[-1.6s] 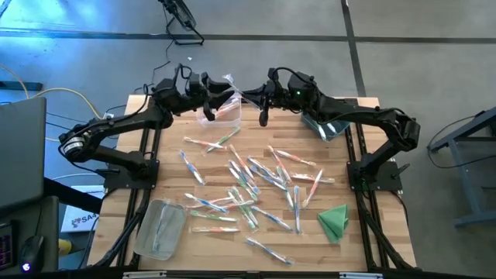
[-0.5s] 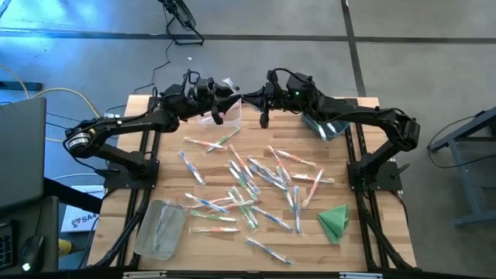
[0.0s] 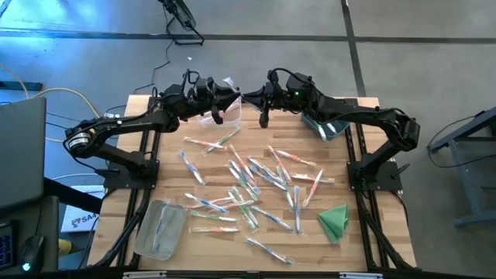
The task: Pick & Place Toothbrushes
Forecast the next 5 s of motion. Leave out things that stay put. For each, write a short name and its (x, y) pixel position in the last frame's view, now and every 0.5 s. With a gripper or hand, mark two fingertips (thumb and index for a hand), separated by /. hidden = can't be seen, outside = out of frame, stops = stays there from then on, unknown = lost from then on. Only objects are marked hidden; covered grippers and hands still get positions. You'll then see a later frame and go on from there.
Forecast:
wrapped blue toothbrush: (242, 95) (242, 96) (242, 96) (243, 96) (242, 95) (242, 93) (241, 93) (232, 93) (218, 98) (210, 114) (204, 139)
robot's left gripper: (240, 90)/(241, 93) (240, 91)/(240, 92) (240, 91)/(240, 92) (240, 91)/(240, 92) (240, 91)/(240, 92) (238, 88)/(238, 88) (238, 88)/(238, 89) (228, 86)/(228, 86) (213, 92)/(214, 92) (207, 104)/(207, 105) (204, 127)/(204, 127)
robot's right gripper: (243, 96)/(243, 96) (243, 96)/(244, 96) (243, 97)/(244, 94) (243, 100)/(244, 92) (250, 91)/(253, 84) (265, 73)/(271, 66) (265, 73)/(270, 66) (268, 69)/(273, 63) stops

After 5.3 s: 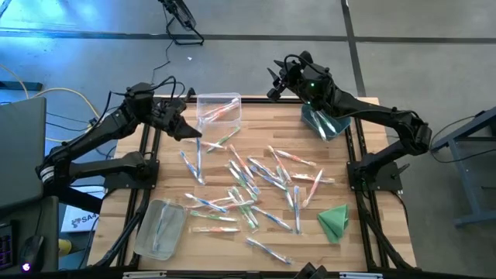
wrapped blue toothbrush: (199, 150) (192, 160) (189, 162) (186, 178) (178, 196) (165, 213) (159, 222) (158, 226) (158, 228) (164, 234) (166, 236)
robot's left gripper: (201, 136)/(201, 136) (196, 148)/(197, 147) (194, 149)/(194, 149) (192, 161)/(192, 161) (186, 188)/(186, 188) (170, 202)/(170, 202) (170, 207)/(170, 207) (166, 217)/(167, 217) (166, 220)/(167, 221) (163, 225)/(167, 229) (173, 217)/(175, 219)
robot's right gripper: (268, 68)/(274, 62) (268, 67)/(274, 61) (268, 67)/(274, 61) (271, 63)/(277, 57) (275, 55)/(281, 50) stops

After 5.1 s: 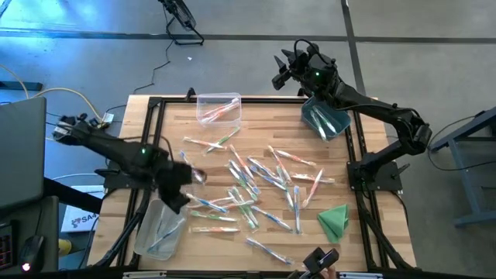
robot's left gripper: (177, 211)/(179, 213) (202, 173)/(202, 173) (213, 129)/(213, 129) (214, 112)/(214, 112) (214, 113)/(214, 113) (218, 111)/(218, 111) (221, 112)/(221, 112) (221, 112)/(221, 112) (215, 102)/(215, 102) (199, 91)/(199, 91) (199, 91)/(199, 91)
robot's right gripper: (275, 56)/(282, 51) (275, 56)/(282, 51) (275, 57)/(281, 51) (275, 57)/(281, 51) (275, 57)/(281, 51) (275, 57)/(281, 51) (276, 56)/(283, 50) (276, 56)/(283, 50) (277, 68)/(283, 63) (275, 86)/(280, 81) (280, 105)/(284, 100)

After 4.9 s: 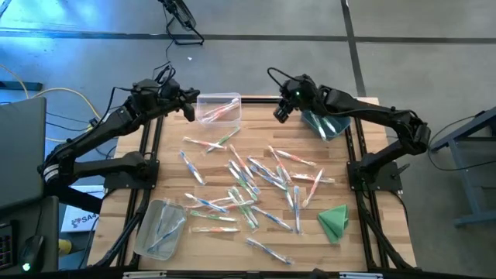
wrapped blue toothbrush: (264, 169) (264, 169) (264, 169) (264, 169) (264, 169) (264, 170) (261, 171) (260, 149) (266, 115) (253, 92) (257, 89)
robot's left gripper: (199, 91)/(199, 91) (199, 91)/(199, 91) (199, 92)/(199, 92) (199, 92)/(199, 92) (199, 92)/(199, 92) (199, 92)/(199, 92) (199, 92)/(199, 92) (199, 92)/(199, 92) (198, 91)/(198, 91) (209, 95)/(211, 98) (226, 89)/(227, 90)
robot's right gripper: (278, 100)/(283, 94) (279, 118)/(283, 113) (283, 128)/(288, 123) (274, 151)/(277, 145) (269, 174)/(271, 168) (267, 177)/(268, 173) (268, 172)/(268, 172) (268, 154)/(268, 154) (273, 123)/(273, 123) (261, 101)/(261, 101) (263, 96)/(263, 96)

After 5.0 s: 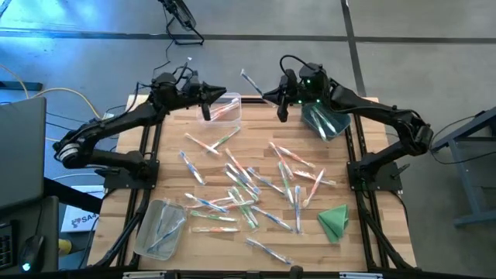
wrapped blue toothbrush: (257, 89) (251, 90) (246, 90) (241, 94) (240, 95) (239, 93) (238, 93) (235, 93) (223, 103) (205, 124) (198, 145)
hand on the right: outside outside outside outside outside outside outside (291, 271)/(295, 264) (323, 253)/(329, 246) (332, 244)/(337, 238) (332, 243)/(338, 236)
robot's left gripper: (226, 89)/(227, 90) (233, 83)/(234, 86) (234, 81)/(235, 86) (236, 85)/(237, 90) (237, 87)/(238, 91) (238, 88)/(238, 89) (237, 88)/(238, 88) (234, 83)/(234, 84) (227, 93)/(227, 94) (205, 115)/(205, 115) (203, 134)/(203, 135)
robot's right gripper: (263, 96)/(263, 96) (260, 92)/(260, 92) (251, 94)/(251, 94) (245, 99)/(245, 99) (243, 99)/(243, 99) (243, 99)/(243, 99) (243, 100)/(243, 97) (255, 97)/(257, 86) (278, 70)/(285, 60) (282, 64)/(288, 55) (282, 64)/(289, 55)

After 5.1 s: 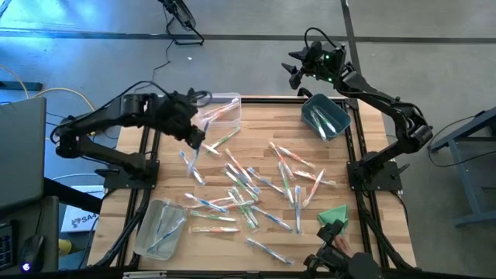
wrapped blue toothbrush: (198, 150) (184, 177) (173, 207) (167, 216) (163, 221) (169, 230) (169, 232) (169, 232) (168, 233) (162, 230) (162, 230)
robot's left gripper: (203, 138)/(203, 138) (190, 166)/(191, 166) (184, 185)/(185, 186) (180, 197)/(181, 197) (177, 203)/(178, 204) (185, 215)/(185, 216) (182, 217)/(183, 218) (185, 221)/(186, 221) (180, 219)/(183, 221) stops

